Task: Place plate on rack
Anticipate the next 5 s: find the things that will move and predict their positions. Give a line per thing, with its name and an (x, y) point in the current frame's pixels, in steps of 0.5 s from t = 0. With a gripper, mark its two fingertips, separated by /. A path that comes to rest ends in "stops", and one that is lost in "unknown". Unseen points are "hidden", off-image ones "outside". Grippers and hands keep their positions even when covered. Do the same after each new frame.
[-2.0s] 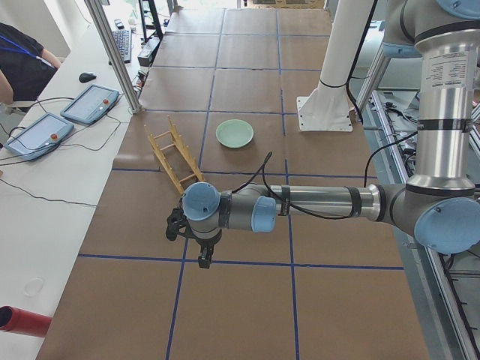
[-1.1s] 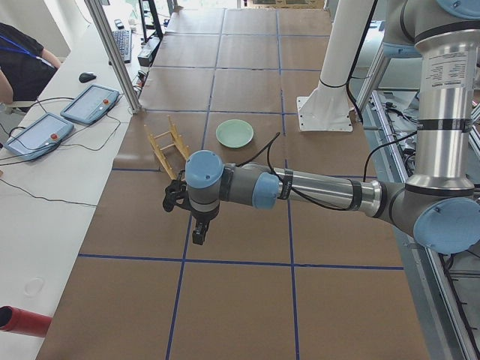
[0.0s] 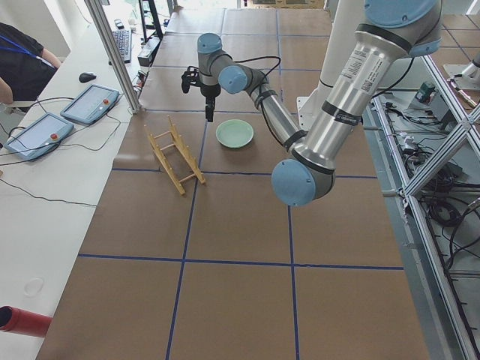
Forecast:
light green plate: (235, 133) (235, 133) (235, 133) (235, 133) (235, 133) (235, 133) (237, 126) (225, 106) (211, 85) (200, 81) (190, 85)
robot's left gripper: (210, 123)/(212, 107) (225, 112)/(225, 98) (234, 121)/(233, 110) (234, 127)/(233, 116) (235, 128)/(234, 118) (235, 125)/(235, 122) (236, 116)/(236, 116) (229, 89)/(229, 89) (208, 64)/(207, 63) (197, 59)/(197, 58) (189, 64)/(189, 64)

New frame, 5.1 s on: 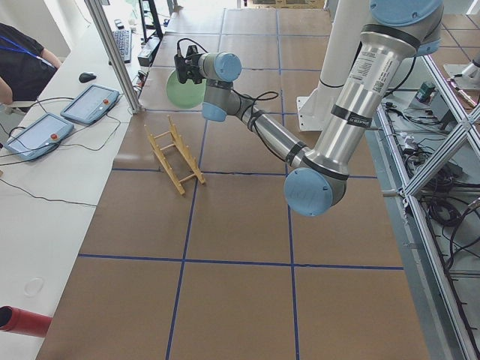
light green plate: (187, 87) (170, 95) (154, 103) (150, 107) (151, 110) (152, 113) (154, 117) (157, 121) (159, 124) stops
robot's left gripper: (184, 67)/(184, 66) (163, 75)/(163, 75) (153, 82)/(153, 81) (150, 86)/(150, 86) (150, 91)/(150, 90) (152, 93)/(152, 93) (154, 98)/(154, 97) (158, 103)/(158, 102) (158, 108)/(157, 104) (160, 118)/(157, 98) (162, 124)/(161, 102)

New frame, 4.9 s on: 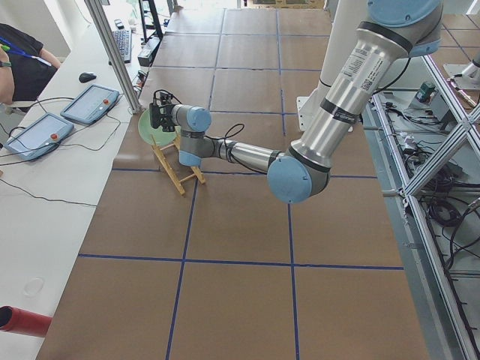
robot's left gripper: (160, 122)/(159, 100) (168, 133)/(170, 111) (173, 157)/(180, 135) (176, 189)/(187, 170) (167, 219)/(181, 200) (183, 255)/(195, 230) (196, 266)/(204, 239) (202, 263)/(206, 236) stops

